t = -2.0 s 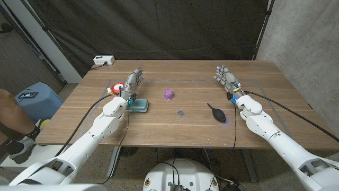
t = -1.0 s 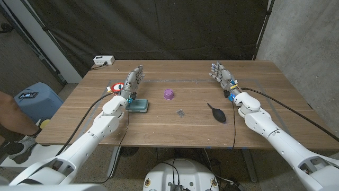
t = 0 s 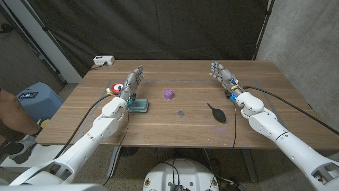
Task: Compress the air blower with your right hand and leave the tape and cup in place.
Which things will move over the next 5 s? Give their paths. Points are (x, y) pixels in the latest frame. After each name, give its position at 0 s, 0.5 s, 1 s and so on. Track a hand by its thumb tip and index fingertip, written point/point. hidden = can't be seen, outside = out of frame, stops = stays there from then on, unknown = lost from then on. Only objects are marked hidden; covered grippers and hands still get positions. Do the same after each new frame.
right robot hand: (216, 61)/(212, 64) (214, 61)/(212, 63) (213, 62)/(212, 63) (212, 63)/(212, 64) (212, 65)/(212, 66) (212, 68)/(213, 68) (215, 71)/(213, 70) (218, 75)/(214, 73) (219, 79)/(215, 78) (219, 82)/(215, 81) (217, 84)/(214, 83)

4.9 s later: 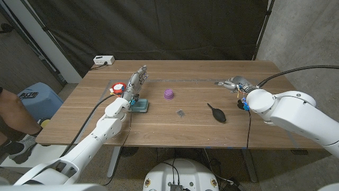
right robot hand: (218, 84)/(215, 83) (217, 86)/(214, 85) (215, 89)/(212, 88) (215, 92)/(212, 91) (214, 94)/(212, 95) (213, 97)/(212, 98) (212, 101)/(210, 102) (210, 104)/(211, 105) (210, 107)/(212, 106) (211, 109)/(214, 107) (212, 111)/(216, 108)

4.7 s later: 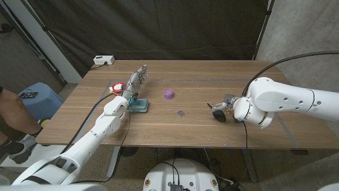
right robot hand: (211, 110)/(215, 108) (212, 112)/(217, 108) (213, 113)/(218, 108) (213, 114)/(219, 108) (212, 114)/(220, 108) (211, 114)/(221, 109) stops

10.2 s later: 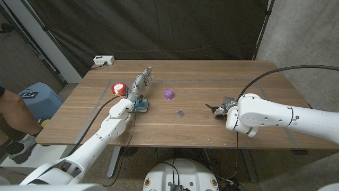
black rubber air blower: (218, 111) (219, 111) (219, 110) (220, 108) (220, 105) (218, 101) (216, 97) (214, 94) (212, 90) (210, 87) (208, 84)
right robot hand: (214, 115)/(223, 107) (215, 115)/(224, 107) (216, 114)/(224, 106) (216, 112)/(224, 104) (216, 108)/(224, 100) (214, 104)/(223, 97) (211, 100)/(221, 93) (209, 96)/(219, 90) (207, 91)/(216, 87) (206, 88)/(214, 84) (205, 85)/(212, 82)

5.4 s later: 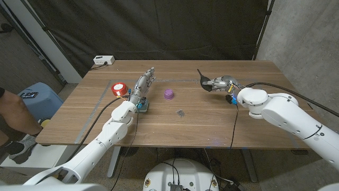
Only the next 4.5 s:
black rubber air blower: (206, 83) (204, 81) (204, 80) (204, 79) (203, 78) (203, 77) (204, 77) (202, 76) (201, 74) (200, 72)
right robot hand: (203, 83)/(210, 80) (202, 81)/(209, 79) (202, 79)/(208, 78) (202, 78)/(208, 77) (201, 77)/(206, 77) (202, 76)/(206, 77) (203, 75)/(206, 76) (202, 73)/(204, 75) (201, 72)/(202, 74) (200, 70)/(200, 73)

